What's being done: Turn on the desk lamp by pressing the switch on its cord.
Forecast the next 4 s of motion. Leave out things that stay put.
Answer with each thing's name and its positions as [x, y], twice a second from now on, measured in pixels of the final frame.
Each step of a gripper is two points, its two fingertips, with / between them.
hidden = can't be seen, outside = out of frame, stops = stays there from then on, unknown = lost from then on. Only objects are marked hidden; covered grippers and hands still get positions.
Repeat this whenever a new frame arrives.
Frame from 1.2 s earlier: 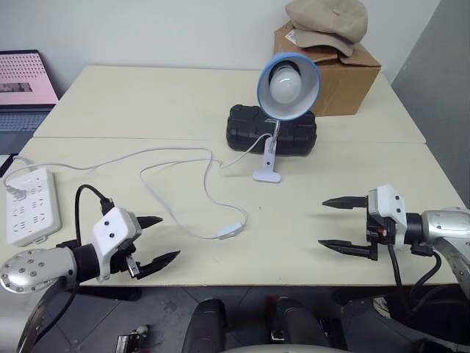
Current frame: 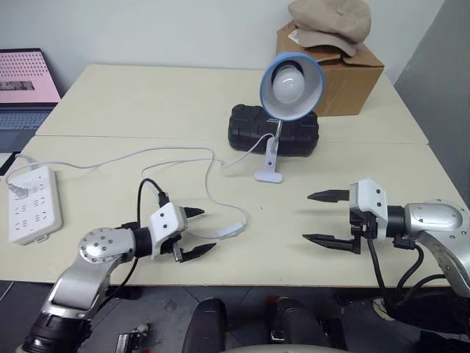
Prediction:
white inline cord switch: [231, 230] [231, 230] [231, 230] [231, 227] [231, 223] [232, 222] [232, 224] [234, 222] [234, 211]
left gripper: [205, 212]/[217, 243] [217, 220]/[225, 243] [224, 227]/[229, 240] [226, 226]/[230, 236] [226, 222]/[231, 232] [227, 221]/[231, 231] [227, 222]/[231, 232] [229, 220]/[232, 230] [229, 210]/[233, 218]
right gripper: [307, 197]/[302, 235] [305, 197]/[299, 235] [303, 194]/[297, 233] [276, 195]/[271, 233] [239, 203]/[236, 239] [232, 208]/[232, 235] [234, 215]/[234, 229] [231, 212]/[232, 229] [264, 199]/[261, 232]

